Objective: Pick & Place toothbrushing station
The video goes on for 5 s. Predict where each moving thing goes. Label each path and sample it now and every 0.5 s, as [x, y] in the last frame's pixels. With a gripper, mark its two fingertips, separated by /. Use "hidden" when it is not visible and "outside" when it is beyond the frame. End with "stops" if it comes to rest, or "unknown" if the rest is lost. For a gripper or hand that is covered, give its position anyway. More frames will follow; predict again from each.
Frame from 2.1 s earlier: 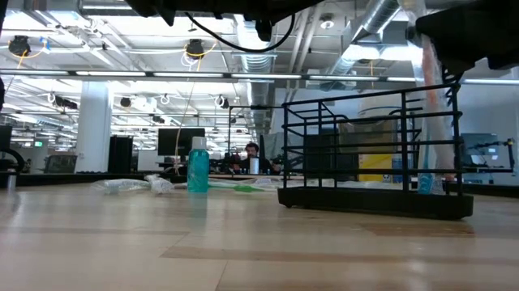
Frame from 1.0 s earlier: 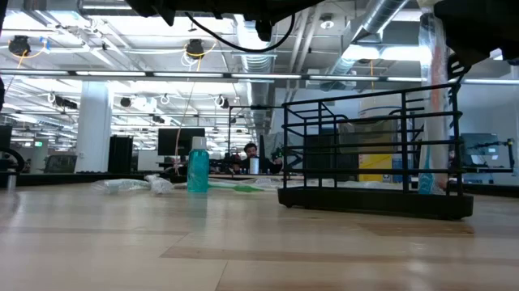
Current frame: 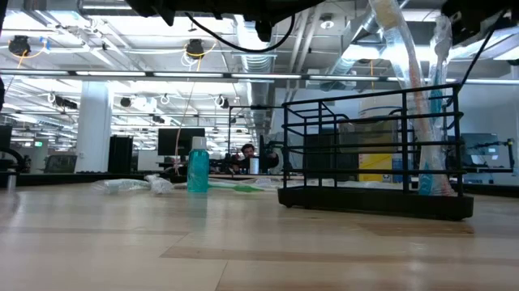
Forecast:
wrapped purple toothbrush: [248, 183] [248, 183] [248, 183] [248, 183] [248, 183] [248, 183] [248, 183] [247, 183] [244, 182] [244, 167] [244, 148]
robot's left gripper: outside [325, 6]/[325, 6] [295, 87]/[296, 87] [262, 125]/[264, 124] [253, 132]/[257, 130] [252, 149]/[256, 148] [246, 177]/[250, 178] [245, 184]/[248, 185] [246, 188]/[247, 188] [249, 179]/[249, 179] [261, 136]/[261, 136]

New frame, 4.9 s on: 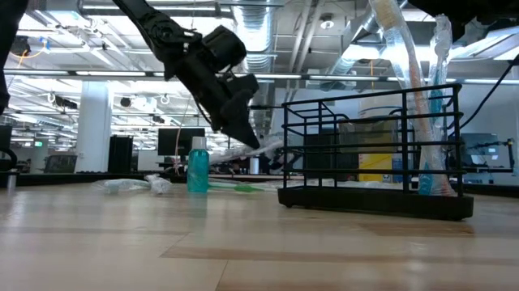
wrapped purple toothbrush: [244, 151] [242, 134] [267, 110] [286, 74] [288, 36] [289, 24] [291, 17] [292, 11] [310, 18] [320, 25] [324, 31]
robot's left gripper: [258, 145]/[258, 145] [272, 121]/[272, 120] [288, 97]/[288, 97] [307, 51]/[307, 51] outside outside outside outside outside outside outside

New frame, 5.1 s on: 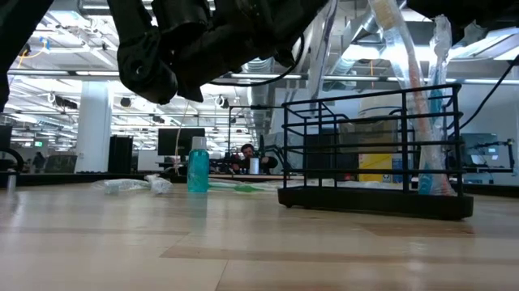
wrapped purple toothbrush: [324, 32] [328, 59] [329, 61] [328, 74] [327, 88] [326, 99] stops
robot's left gripper: outside [336, 18]/[336, 17] [337, 19]/[337, 19] [337, 20]/[337, 20] [339, 28]/[338, 23] [336, 14]/[335, 8] outside [275, 46]/[274, 40] [247, 91]/[246, 88] [227, 117]/[227, 117] [214, 130]/[214, 130]

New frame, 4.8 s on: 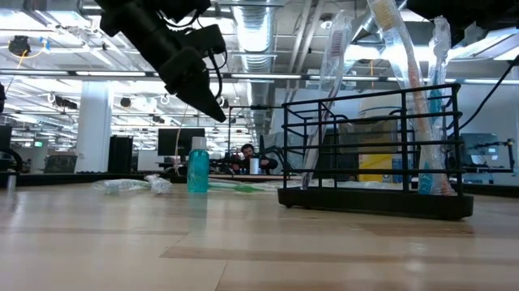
teal mouthwash bottle: [198, 166] [198, 166] [198, 166] [198, 166] [198, 166] [198, 166] [198, 166] [198, 166] [198, 166] [200, 161] [204, 150]
robot's left gripper: [223, 121]/[224, 121] [213, 131]/[214, 132] [206, 137]/[206, 139] [202, 144]/[200, 145] [202, 150]/[200, 152] [206, 153]/[203, 156] [207, 154]/[204, 156] [209, 153]/[207, 155] [209, 153]/[207, 154] [208, 153]/[207, 154] [216, 137]/[216, 136]

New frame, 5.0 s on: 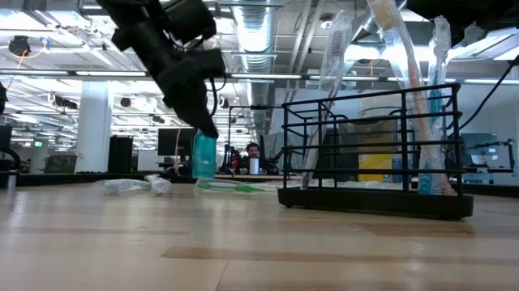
teal mouthwash bottle: [204, 150] [228, 91] [262, 24] [326, 24] [339, 52] [344, 74] [348, 88] [347, 113] [348, 118] [349, 124] [350, 132]
robot's left gripper: [216, 137]/[216, 136] [239, 80]/[239, 74] [276, 11]/outside [341, 14]/outside [347, 32]/[349, 21] [353, 57]/[356, 49] [357, 68]/[361, 60] [358, 96]/[362, 90] [358, 97]/[362, 92] [359, 113]/[362, 109] [361, 117]/[365, 113]

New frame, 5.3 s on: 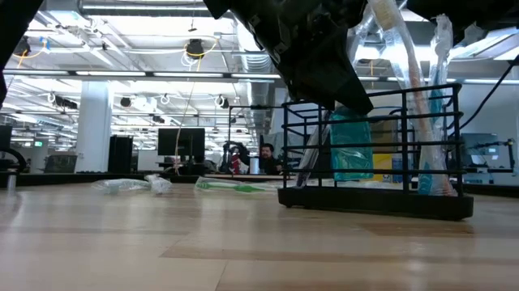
teal mouthwash bottle: [350, 137] [352, 137] [354, 137] [356, 147] stops
robot's left gripper: [361, 117]/[366, 111] [363, 116]/[367, 110] [364, 115]/[369, 108] [365, 114]/[371, 107] [367, 113]/[373, 104] [369, 85]/[374, 72] [362, 29]/[365, 11] outside [263, 52]/[261, 46] [252, 83]/[249, 80] [259, 129]/[255, 130]

